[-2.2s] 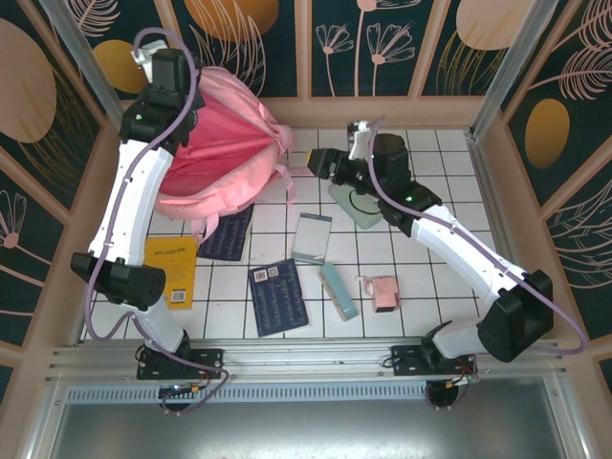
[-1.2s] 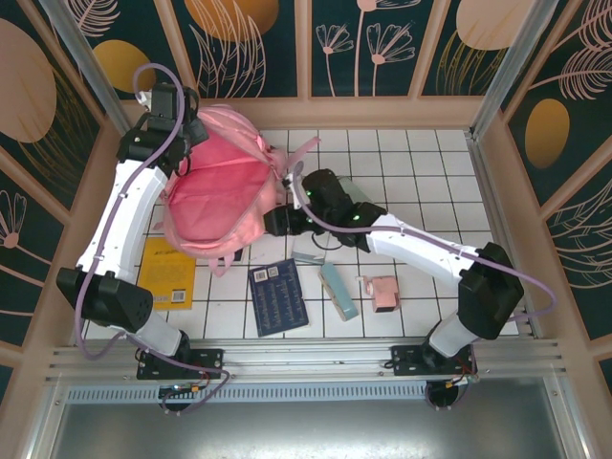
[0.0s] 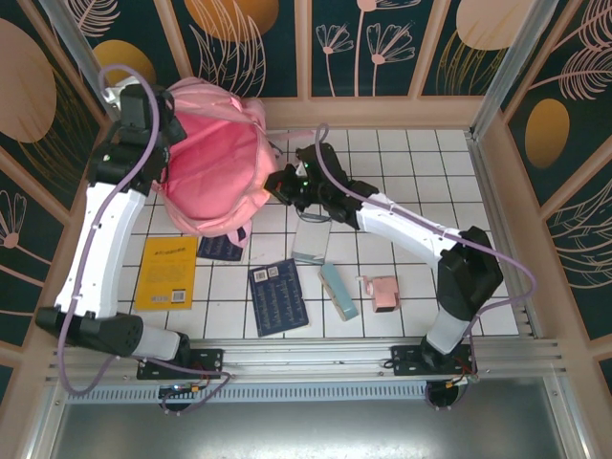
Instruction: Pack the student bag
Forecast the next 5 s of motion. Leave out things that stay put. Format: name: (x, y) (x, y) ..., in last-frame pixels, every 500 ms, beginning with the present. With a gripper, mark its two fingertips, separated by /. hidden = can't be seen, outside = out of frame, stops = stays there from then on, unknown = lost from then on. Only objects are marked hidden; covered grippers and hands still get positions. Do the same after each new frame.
pink backpack: (212, 161) (217, 172) (221, 183) (226, 194) (228, 193) (228, 193) (228, 193) (229, 192) (229, 193) (226, 191) (225, 185)
light blue stapler: (338, 292) (338, 292) (338, 292) (338, 292) (338, 292) (338, 291) (331, 267) (283, 193) (253, 190) (229, 179) hidden
robot's left gripper: (155, 121)/(156, 120) (149, 133)/(150, 132) (182, 153)/(183, 152) (205, 154)/(207, 153) (213, 156)/(215, 155) (214, 156)/(215, 155) (217, 157)/(218, 156) (217, 153)/(218, 152) (219, 153)/(220, 152) (222, 148)/(224, 147) (221, 145)/(222, 145)
robot's right gripper: (266, 186)/(266, 186) (275, 157)/(275, 157) (286, 158)/(293, 165) (318, 170)/(343, 174) (319, 278)/(344, 269) (334, 292)/(350, 286) (332, 265)/(341, 263) (278, 188)/(284, 192) (254, 189)/(259, 194) (214, 178)/(220, 183) (201, 177)/(217, 188)

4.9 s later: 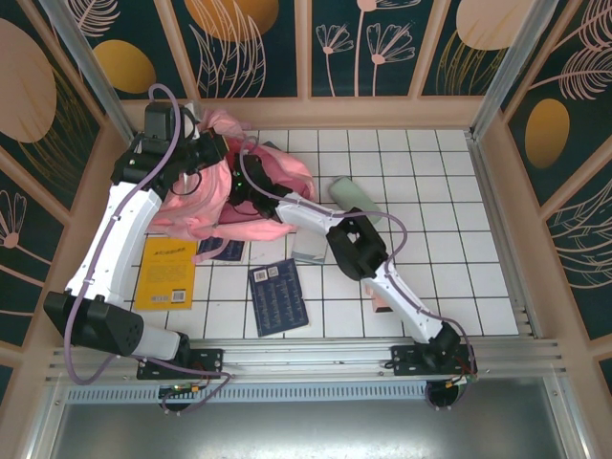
pink backpack: (225, 186) (226, 184) (236, 191) stops
pink pencil sharpener: (383, 293) (383, 293) (383, 293) (383, 293) (381, 293) (377, 294) (375, 292) (376, 282) (333, 242) (278, 195) (255, 188)
robot's right gripper: (200, 174)/(216, 187) (222, 172)/(243, 177) (295, 205)/(321, 204) (360, 257)/(395, 262) (370, 296)/(406, 302) (361, 296)/(390, 303) (363, 290)/(388, 300) (369, 288)/(390, 297) (327, 210)/(348, 216) (273, 199)/(292, 203) (232, 189)/(249, 195)

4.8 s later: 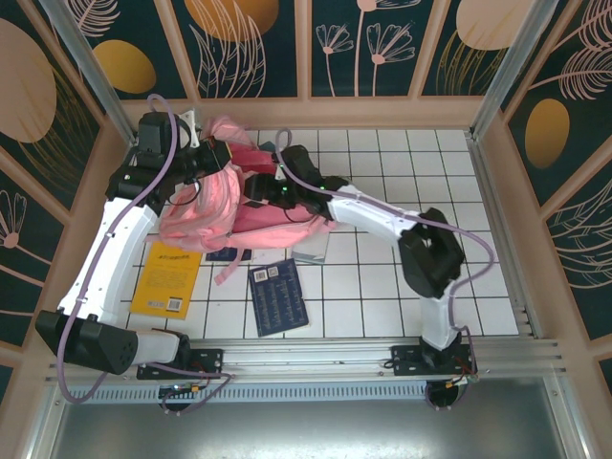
pink backpack: (238, 193) (234, 193) (230, 193) (231, 193) (233, 192) (228, 181) (220, 171) stops
robot's left gripper: (226, 150)/(227, 150) (228, 149)/(229, 149) (230, 150)/(231, 149) (225, 149)/(226, 148) (222, 149)/(223, 148) (202, 133)/(203, 132) (178, 108)/(179, 107) (187, 106)/(188, 105) (194, 108)/(195, 107) stops
robot's right gripper: (247, 191)/(265, 196) (217, 194)/(233, 201) (191, 196)/(212, 206) (203, 195)/(228, 202) (245, 181)/(269, 187) (288, 155)/(308, 157) (326, 152)/(352, 158) (343, 174)/(374, 179) (356, 197)/(382, 209) (341, 204)/(367, 214) (335, 188)/(367, 191)

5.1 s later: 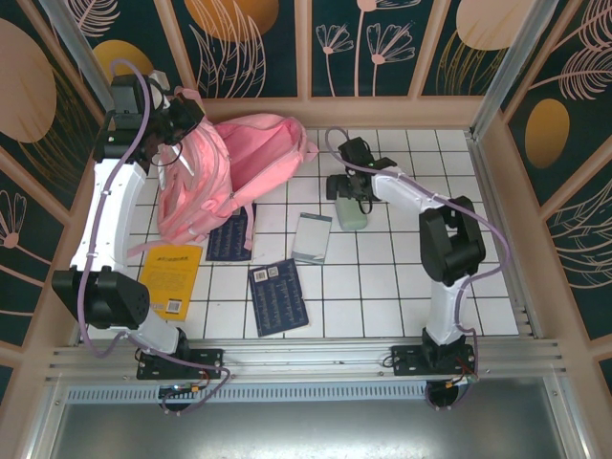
pink backpack: (221, 170) (222, 171) (223, 172) (226, 173) (239, 180) (252, 191) (254, 195) (254, 197) (250, 197) (244, 197) (243, 197)
pale green case: (349, 203) (350, 203) (351, 203) (361, 187) (352, 161) (310, 165) (287, 181) (266, 190) (249, 185) hidden hidden
navy notebook: (230, 232) (230, 232) (230, 232) (230, 232) (237, 236) (242, 238) stops
robot's left gripper: (198, 111)/(199, 110) (199, 111)/(200, 110) (201, 111)/(202, 110) (206, 113)/(207, 112) (228, 126)/(229, 125) (232, 144)/(233, 143) (232, 152)/(233, 151) stops
robot's right gripper: (336, 192)/(367, 192) (336, 205)/(366, 202) (336, 210)/(363, 207) (350, 198)/(371, 199) (360, 150)/(381, 155) (299, 171)/(317, 173) (272, 177)/(289, 183) (256, 190)/(272, 198) (239, 185)/(254, 196) (215, 175)/(235, 190) (218, 181)/(242, 196)

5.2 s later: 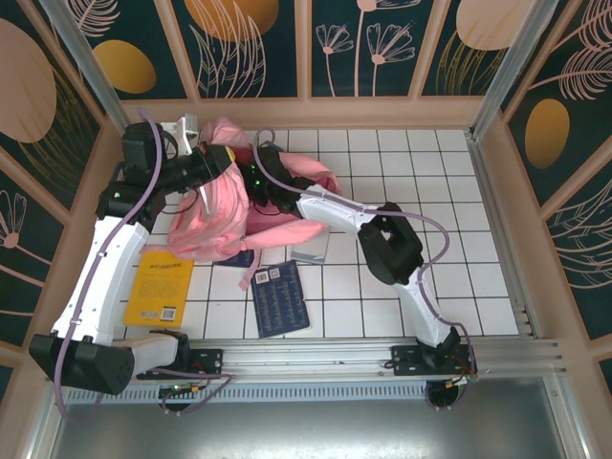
pink backpack: (243, 197) (241, 196) (224, 183) (207, 169) (189, 156) (197, 156) (194, 167) stops
robot's left gripper: (231, 154)/(232, 154) (223, 151)/(224, 150) (193, 135)/(194, 134) (165, 112)/(166, 111) (155, 88)/(156, 87) (169, 90)/(183, 81) (190, 85)/(206, 80) (274, 146)/(274, 146) (275, 143)/(277, 143) (272, 152)/(275, 152) (277, 156)/(279, 156)
robot's right gripper: (221, 175)/(246, 189) (226, 174)/(252, 186) (248, 134)/(273, 145) (285, 119)/(307, 131) (313, 145)/(334, 157) (350, 163)/(373, 176) (361, 173)/(384, 185) (364, 180)/(387, 193) (364, 185)/(387, 199) (363, 193)/(386, 207) (363, 194)/(386, 208)

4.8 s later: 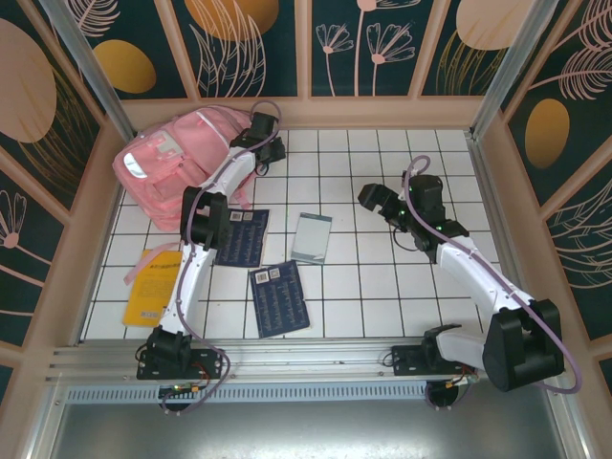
teal wallet: hidden (291, 175) (313, 189) (318, 192) (318, 192) (318, 194) (321, 195) (325, 192) (335, 178) (341, 180) (344, 181)
robot's left gripper: (273, 154)/(276, 153) (292, 168)/(295, 168) (331, 191)/(340, 188) (300, 160)/(311, 155) (304, 173)/(313, 170) (306, 184)/(316, 181) (309, 194)/(316, 190) (306, 193)/(314, 189) (266, 140)/(281, 132) (215, 128)/(228, 116) (217, 136)/(229, 124)
robot's right gripper: (363, 194)/(386, 208) (364, 193)/(386, 207) (367, 192)/(389, 205) (348, 197)/(361, 214) (326, 190)/(336, 204) (323, 187)/(333, 201) (321, 184)/(330, 197) (325, 191)/(327, 193) (337, 173)/(339, 174) (341, 180)/(343, 182) (346, 181)/(348, 182)

